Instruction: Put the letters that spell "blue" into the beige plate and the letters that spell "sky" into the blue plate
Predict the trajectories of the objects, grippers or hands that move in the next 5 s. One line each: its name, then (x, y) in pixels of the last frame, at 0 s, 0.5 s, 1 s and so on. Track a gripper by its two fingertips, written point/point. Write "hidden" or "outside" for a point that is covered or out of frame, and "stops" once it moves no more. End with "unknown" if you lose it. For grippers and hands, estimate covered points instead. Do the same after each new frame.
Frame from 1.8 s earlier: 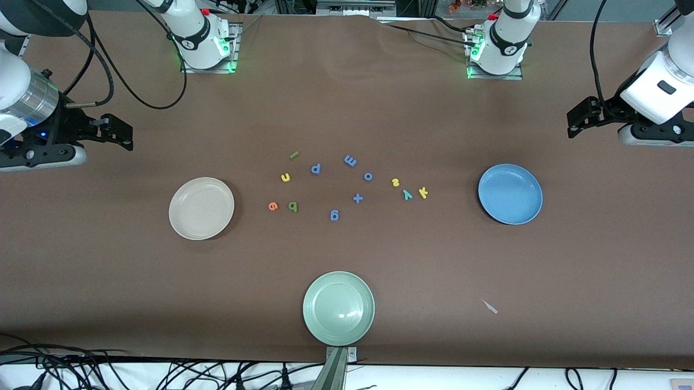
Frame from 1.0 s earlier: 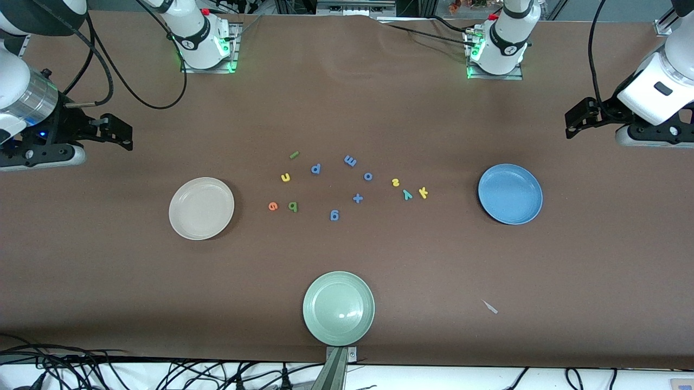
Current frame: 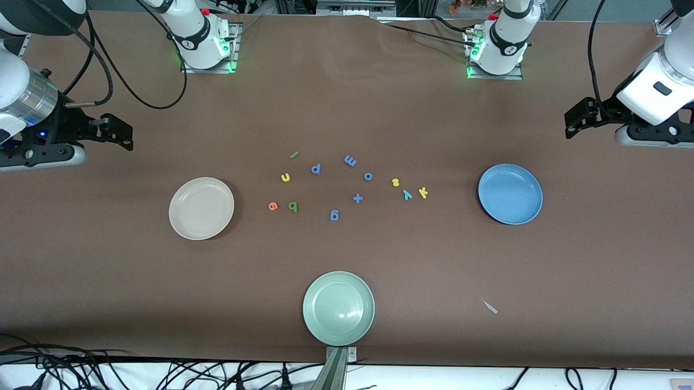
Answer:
robot's right gripper: (84, 152)/(130, 148) (86, 152)/(132, 148) (96, 153)/(141, 148) (101, 153)/(146, 147) (109, 152)/(154, 146) (107, 151)/(152, 145) (97, 147)/(143, 142) stops

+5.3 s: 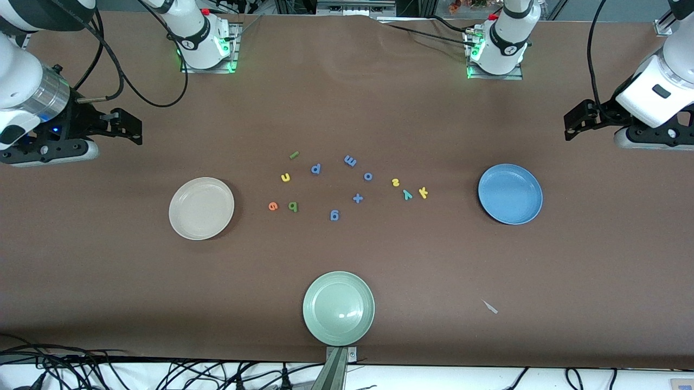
robot's left gripper: (568, 136)/(613, 138) (568, 136)/(613, 138) (565, 136)/(611, 138) (521, 160)/(561, 165) (464, 203)/(498, 202) (432, 214)/(460, 206) (419, 198)/(443, 185) (416, 194)/(437, 181) (417, 193)/(435, 183) (420, 192)/(426, 189) (425, 191)/(431, 188)
robot's right gripper: (94, 147)/(139, 142) (94, 147)/(139, 142) (105, 147)/(148, 141) (156, 161)/(196, 156) (226, 166)/(261, 166) (264, 153)/(294, 159) (269, 147)/(296, 156) (277, 144)/(302, 153) (278, 146)/(303, 155) (279, 148)/(301, 156) (284, 151)/(298, 156)

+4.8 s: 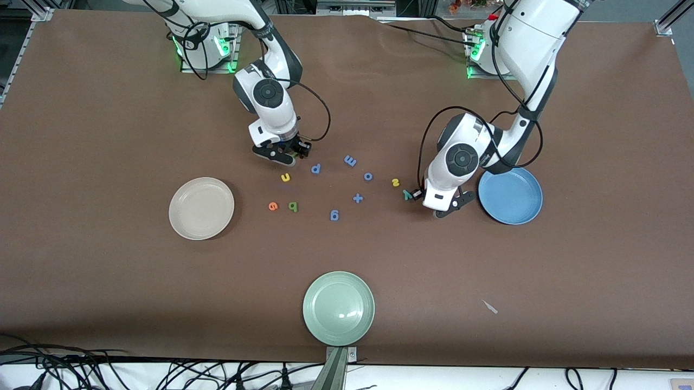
green letter l: (294, 155) hidden hidden hidden hidden hidden (190, 204) stops
yellow letter u: (285, 177) (285, 177) (285, 177) (285, 177) (285, 177) (285, 177) (285, 177) (285, 177) (286, 178) hidden (250, 207)
robot's left gripper: (421, 192)/(427, 189) (456, 193)/(463, 190) (509, 202)/(516, 201) (492, 202)/(509, 201) (438, 196)/(468, 194) (403, 193)/(431, 189) (399, 198)/(419, 194) (400, 196)/(411, 194) (407, 198)/(415, 196) (457, 202)/(465, 201) (506, 195)/(515, 196)
robot's right gripper: (282, 150)/(299, 156) (290, 154)/(292, 155) (260, 162)/(263, 162) (199, 188)/(202, 188) (185, 199)/(199, 199) (215, 188)/(241, 190) (268, 170)/(292, 175) (272, 172)/(295, 176) (278, 174)/(291, 177) (280, 176)/(287, 177) (255, 182)/(264, 183)

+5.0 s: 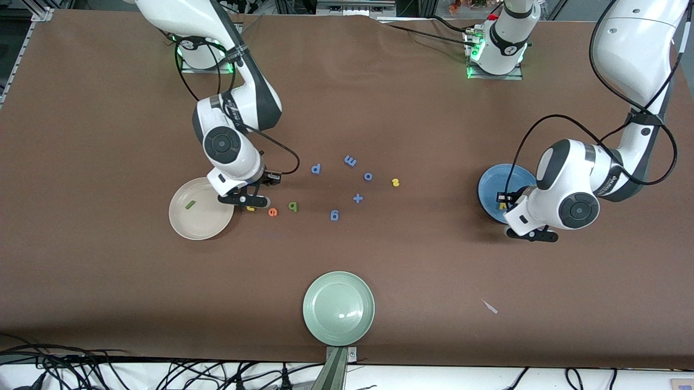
yellow letter u: (250, 207) (250, 205) hidden hidden hidden hidden hidden hidden hidden hidden (214, 213)
robot's left gripper: (506, 196)/(514, 197) (504, 189)/(518, 190) (456, 186)/(486, 188) (407, 183)/(436, 184) (385, 180)/(412, 179) (383, 180)/(409, 179) (387, 180)/(404, 180) (392, 180)/(399, 180) (420, 186)/(426, 186) (480, 190)/(487, 191) (501, 188)/(508, 188)
robot's right gripper: (257, 182)/(265, 183) (236, 197)/(258, 199) (237, 206)/(257, 208) (237, 209)/(254, 210) (239, 209)/(255, 210) (243, 207)/(251, 208) (204, 211)/(213, 210) (198, 210)/(221, 208) (243, 203)/(266, 204) (258, 205)/(281, 207) (259, 210)/(280, 212)

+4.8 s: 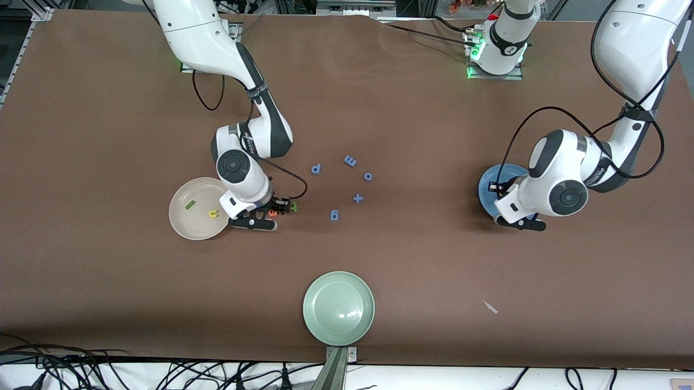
orange letter e: (272, 212) (272, 212) hidden hidden (213, 204) (213, 204) (213, 204) (213, 204) (213, 204) (213, 204) hidden
robot's left gripper: (497, 187)/(504, 188) (497, 189)/(515, 191) (491, 193)/(522, 199) (518, 191)/(555, 198) (559, 175)/(604, 180) (569, 166)/(613, 167) (577, 151)/(620, 156) stops
robot's right gripper: (258, 209)/(280, 211) (263, 212)/(275, 213) (255, 212)/(264, 213) (206, 206)/(215, 205) (198, 203)/(216, 201) (232, 200)/(258, 200) (273, 201)/(298, 204) (278, 205)/(301, 208) (282, 206)/(299, 208) (286, 206)/(294, 207) (237, 207)/(246, 206)

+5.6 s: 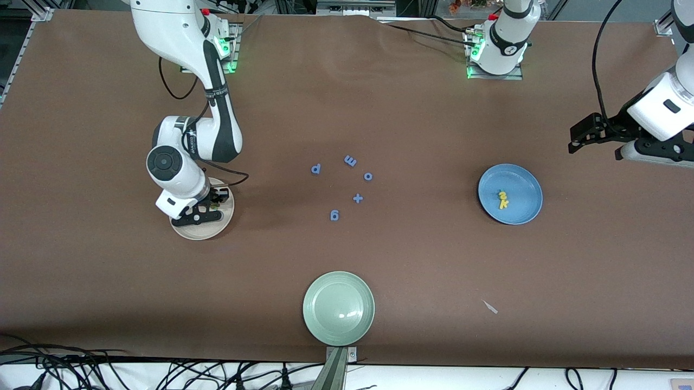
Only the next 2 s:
robot's left gripper: (571, 149)/(613, 155) (569, 149)/(611, 155) (563, 148)/(605, 155) (555, 148)/(598, 154) (551, 147)/(594, 153)
robot's right gripper: (204, 205)/(214, 203) (193, 203)/(218, 199) (183, 200)/(213, 197) (160, 199)/(198, 195) (99, 168)/(142, 162)

